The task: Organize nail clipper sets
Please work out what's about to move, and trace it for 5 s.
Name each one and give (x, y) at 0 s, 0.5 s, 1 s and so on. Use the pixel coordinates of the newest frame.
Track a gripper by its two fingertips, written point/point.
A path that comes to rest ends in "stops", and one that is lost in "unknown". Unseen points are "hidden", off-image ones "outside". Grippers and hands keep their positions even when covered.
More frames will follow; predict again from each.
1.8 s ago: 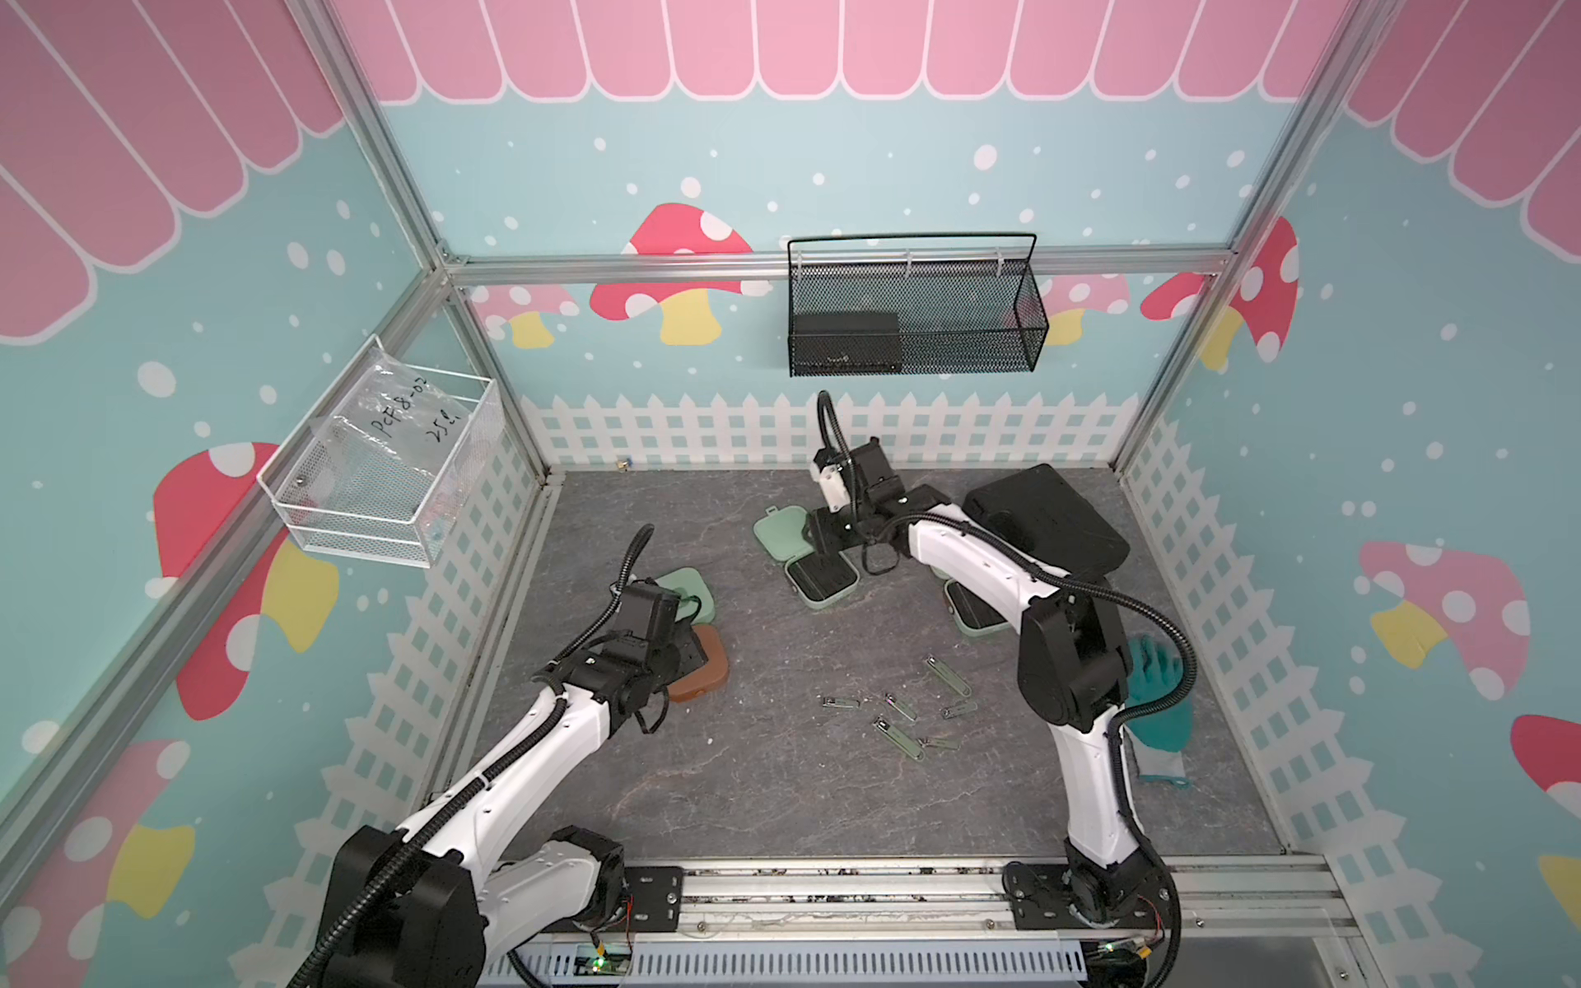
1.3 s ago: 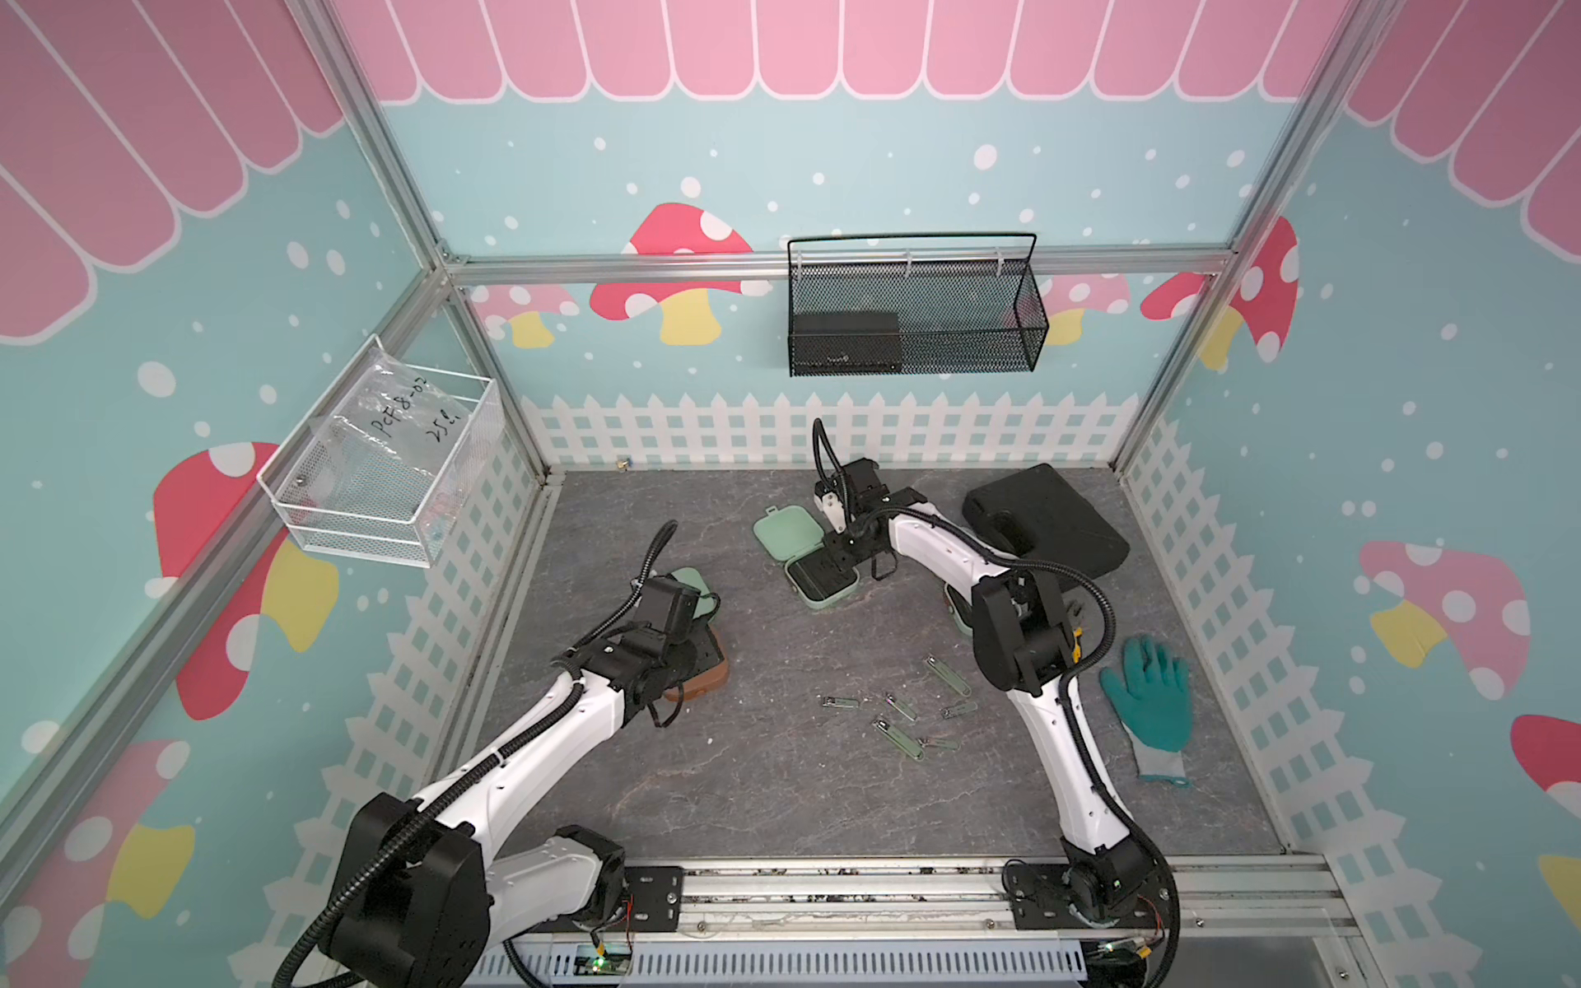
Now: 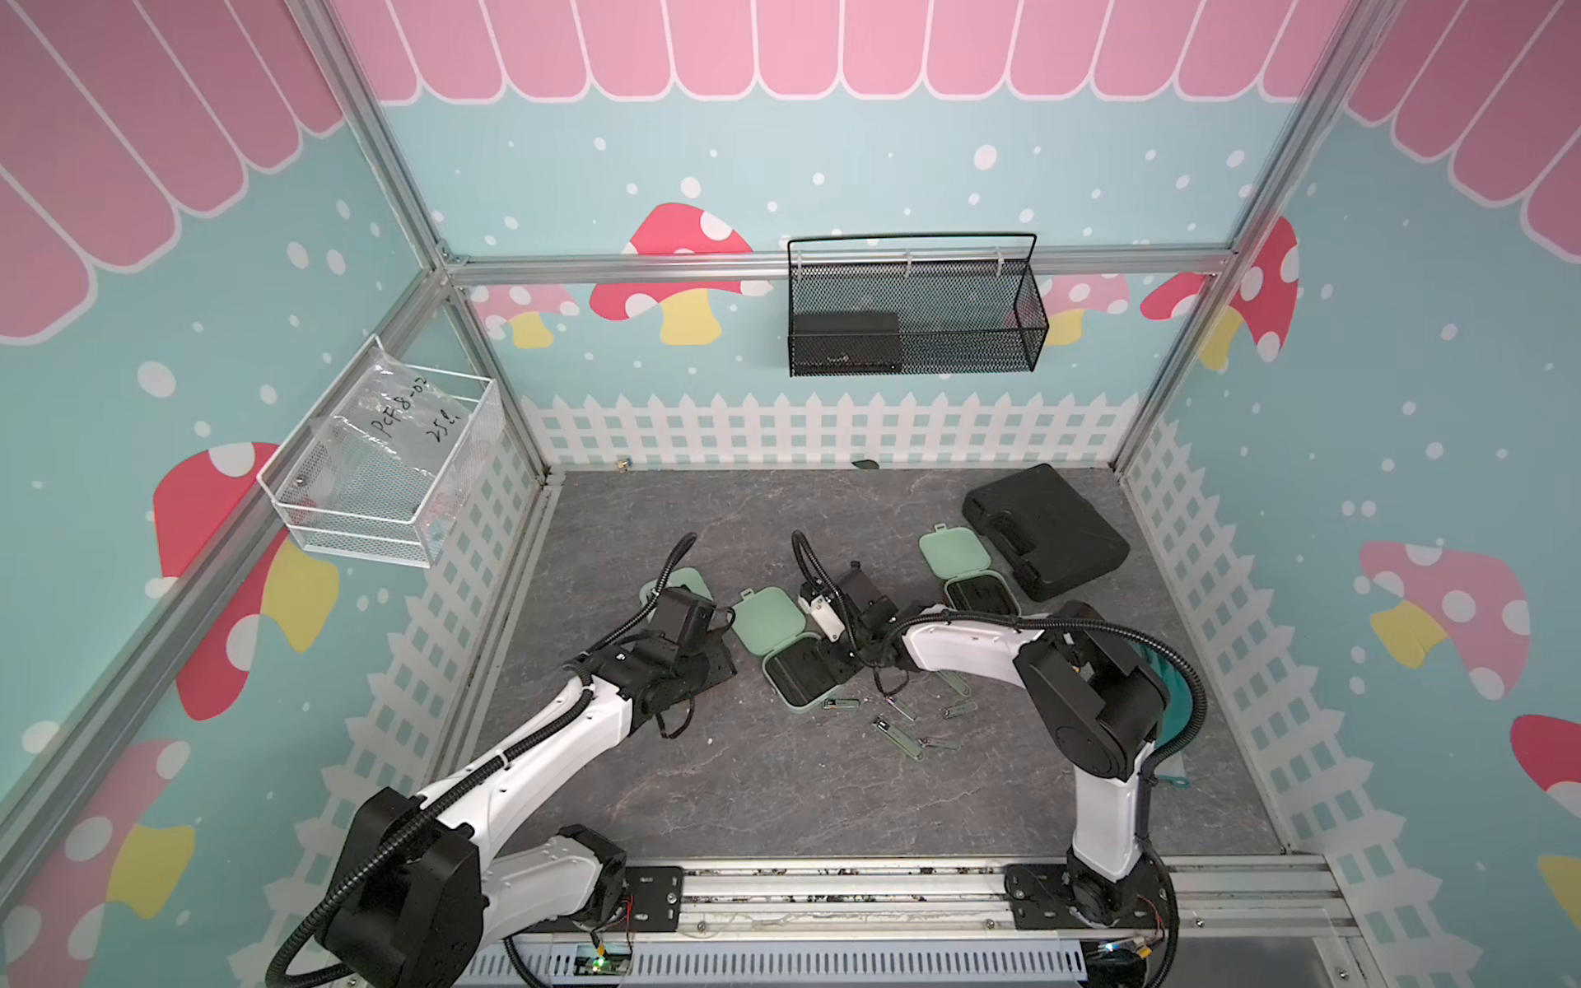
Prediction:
large green nail clipper: (899, 736) hidden hidden hidden hidden hidden hidden (771, 677) (773, 679) (784, 680) (796, 682)
robot's right gripper: (822, 658)/(831, 651) (818, 662)/(837, 648) (873, 713)/(895, 695) (882, 739)/(905, 720) (886, 744)/(900, 732) (887, 742)/(894, 737) (843, 709)/(850, 704) (753, 672)/(759, 668) (753, 665)/(760, 662) (776, 672)/(783, 669) (791, 669)/(797, 664)

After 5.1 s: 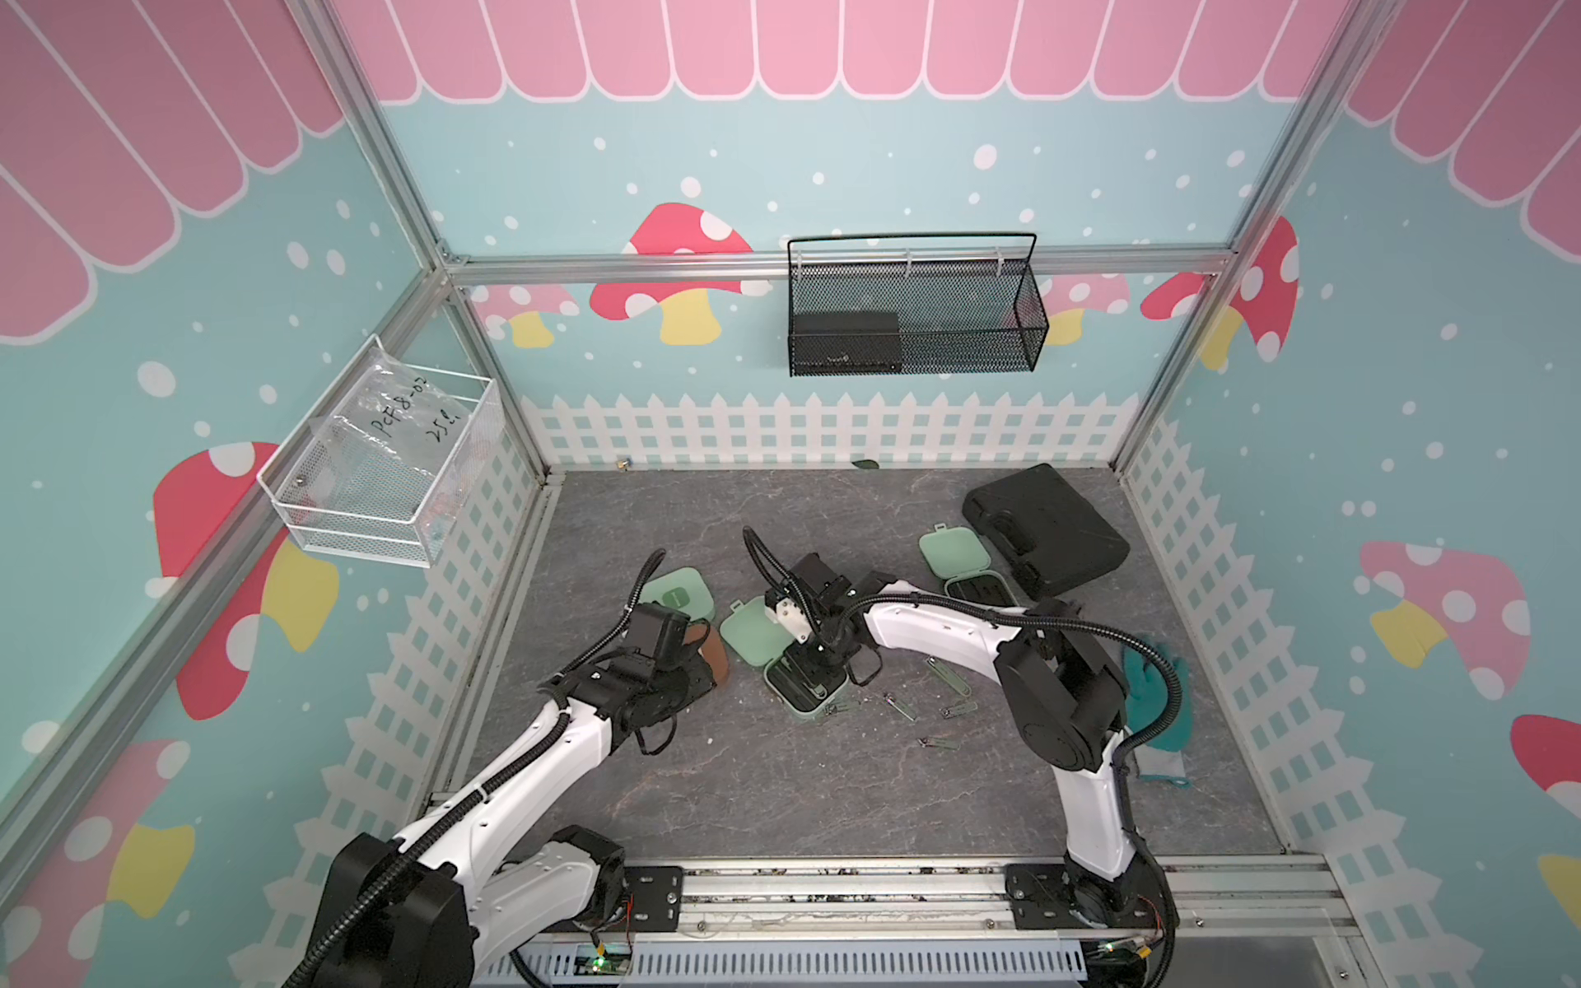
robot's left gripper: (684, 685)/(709, 669) (685, 687)/(711, 671) (687, 688)/(712, 672) (690, 688)/(715, 672) (690, 689)/(715, 673) (690, 691)/(715, 674) (691, 687)/(716, 671) (720, 690)/(744, 677) (757, 684)/(757, 683) (770, 674)/(770, 674) (776, 685)/(776, 685)
robot's right gripper: (798, 674)/(804, 669) (801, 672)/(807, 667) (801, 678)/(807, 674) (800, 681)/(806, 676) (802, 683)/(808, 678) (797, 682)/(808, 672) (797, 686)/(807, 676) (798, 686)/(805, 680) (796, 687)/(808, 677) (790, 647)/(809, 634) (849, 654)/(868, 644)

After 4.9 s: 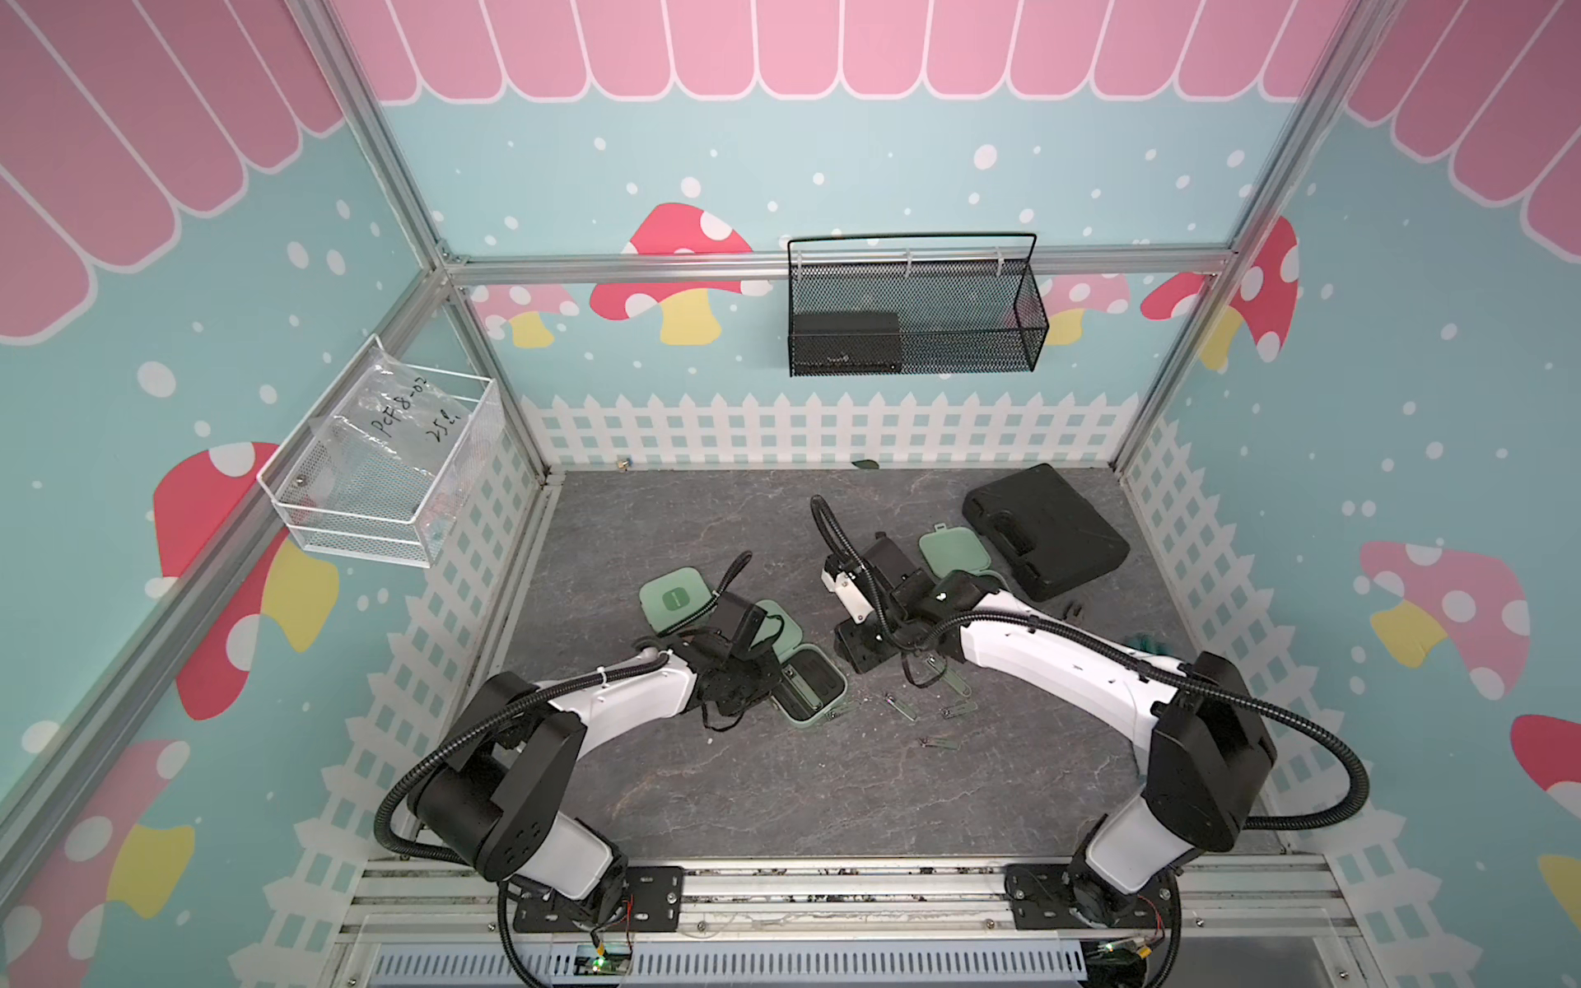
robot's right gripper: (838, 648)/(857, 637) (884, 694)/(906, 683) (889, 713)/(910, 702) (894, 713)/(910, 703) (892, 702)/(897, 699) (840, 667)/(844, 663) (810, 675)/(813, 672) stops

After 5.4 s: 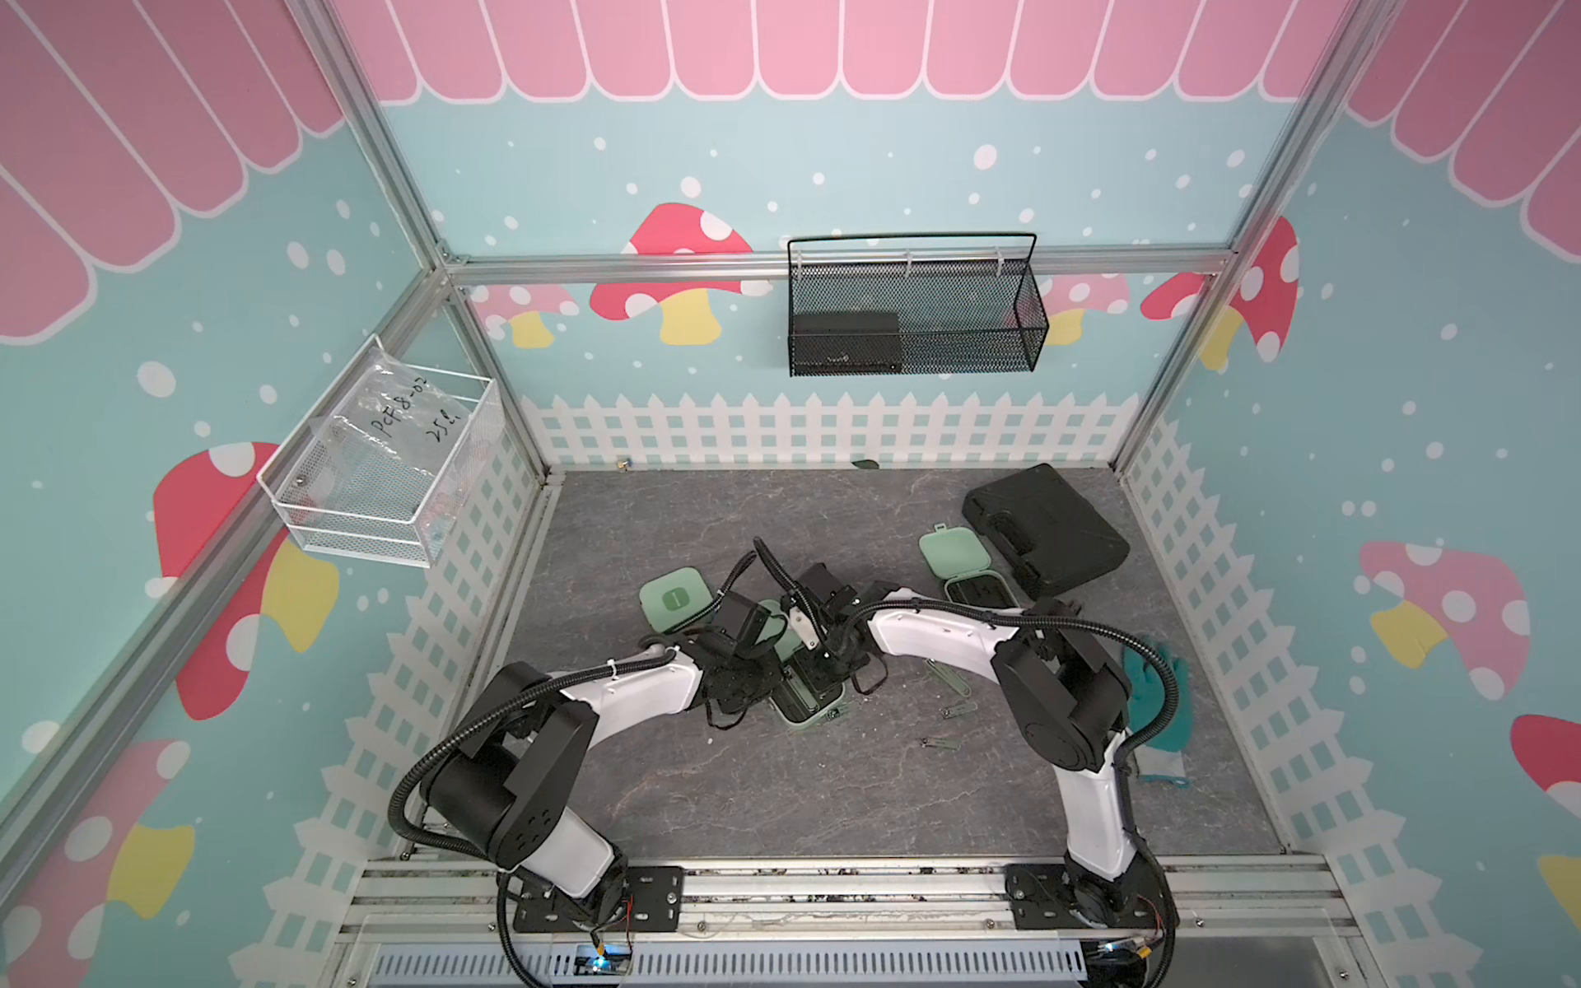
robot's right gripper: (809, 683)/(813, 680) (810, 683)/(815, 680) (798, 671)/(815, 661) (823, 686)/(839, 665) (839, 710)/(851, 683) (844, 722)/(854, 691) (838, 726)/(846, 697) (832, 725)/(838, 703) (840, 721)/(846, 700) (841, 712)/(845, 701) (845, 702)/(846, 698)

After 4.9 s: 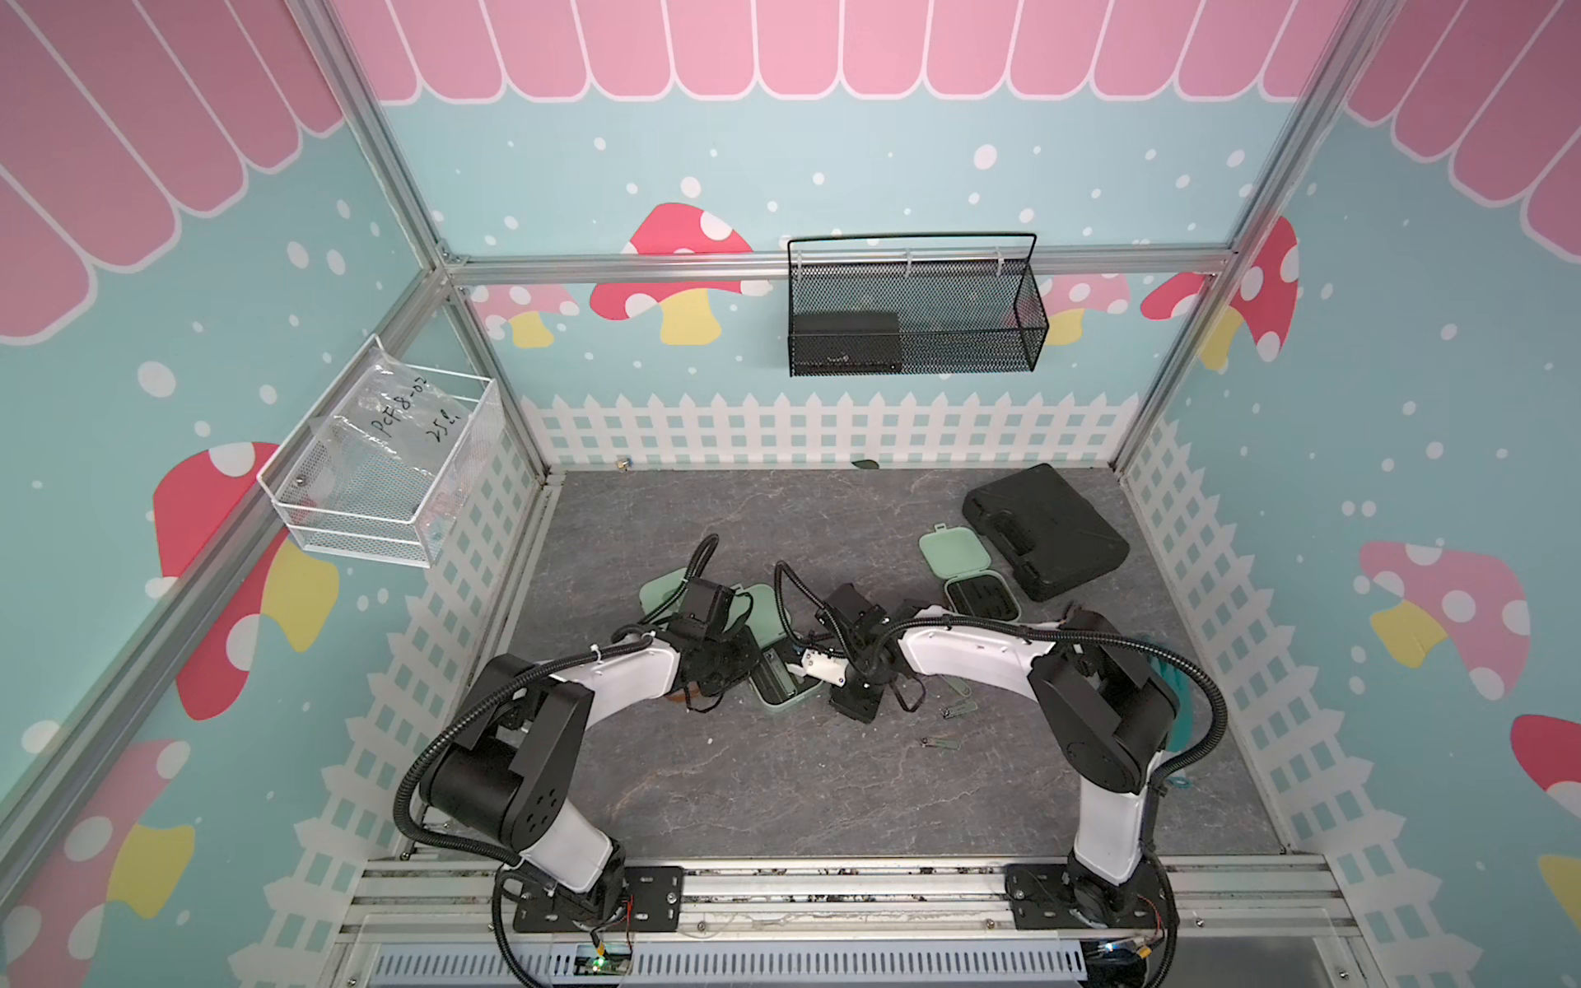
robot's right gripper: (842, 706)/(844, 703) (818, 653)/(821, 651) (800, 658)/(803, 657) (798, 660)/(802, 659) (799, 655)/(803, 653) (804, 662)/(807, 660) (806, 664)/(813, 661) (808, 670)/(817, 664) (803, 663)/(817, 655) (788, 633)/(796, 629) (792, 652)/(799, 649)

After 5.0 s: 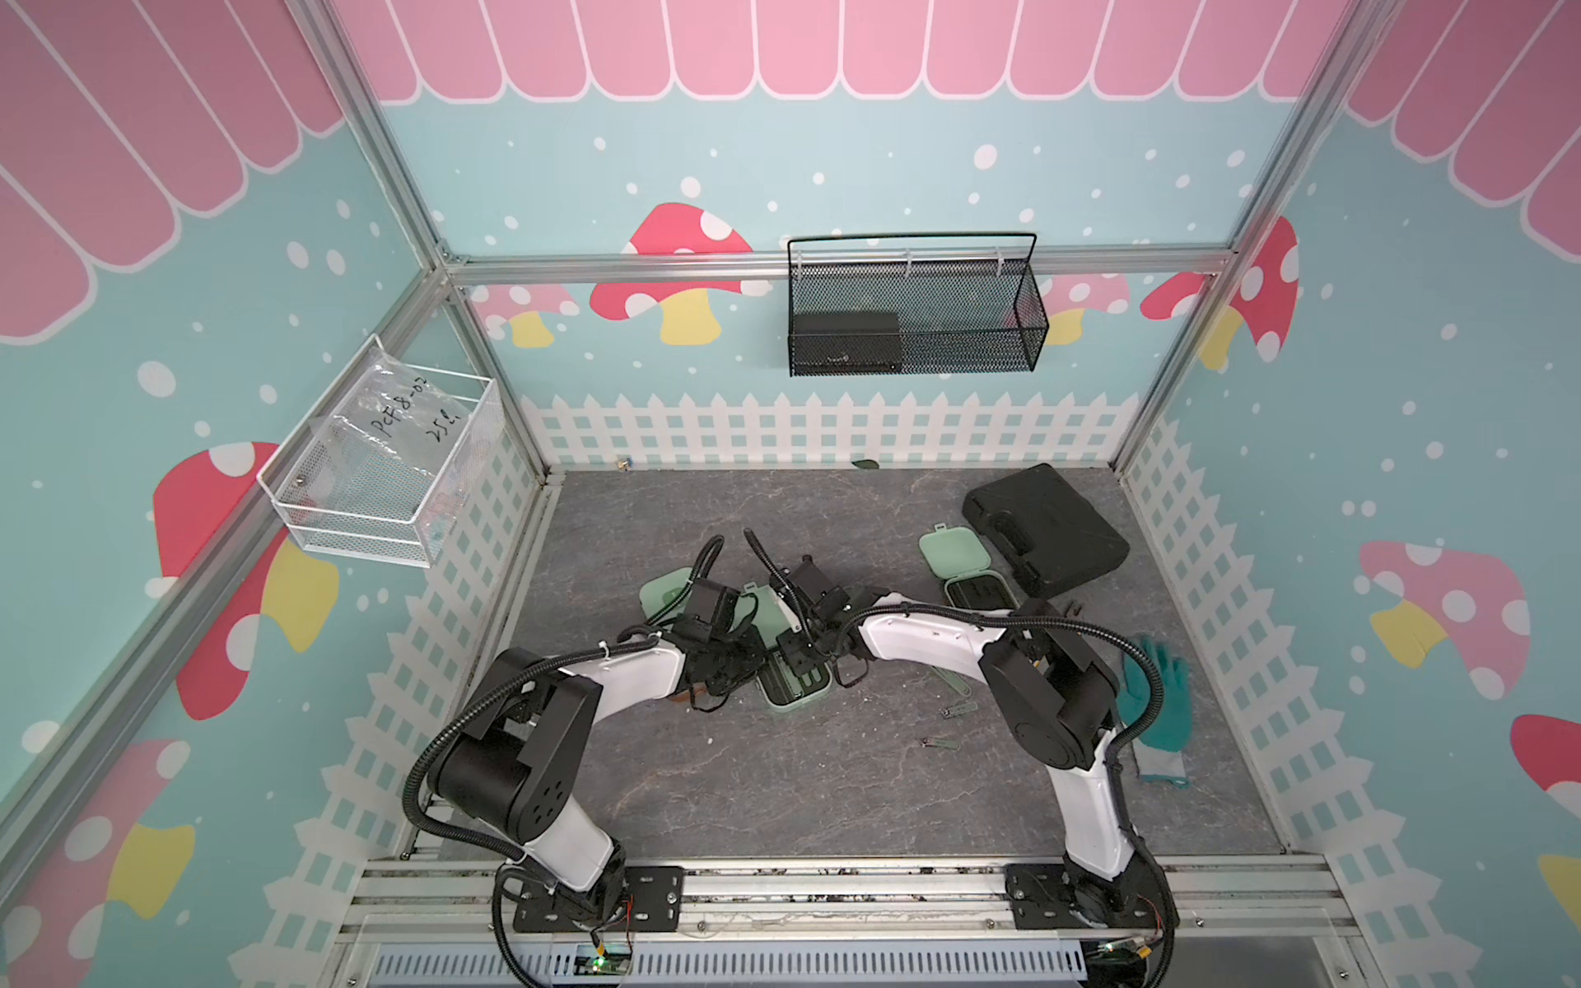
robot's left gripper: (765, 664)/(766, 664) (768, 664)/(769, 664) (768, 664)/(769, 663) (769, 663)/(769, 663) (769, 663)/(769, 663) (747, 648)/(779, 629) (714, 655)/(756, 623) (730, 632)/(764, 603) (749, 627)/(777, 604) (774, 636)/(799, 616) (806, 645)/(833, 630)
robot's right gripper: (792, 652)/(799, 649) (798, 658)/(805, 655) (774, 610)/(787, 603) (816, 666)/(834, 657) (826, 673)/(835, 669) (840, 655)/(840, 654) (836, 630)/(836, 630) (829, 642)/(830, 642) (812, 646)/(813, 645) (822, 646)/(833, 631) (846, 635)/(875, 625)

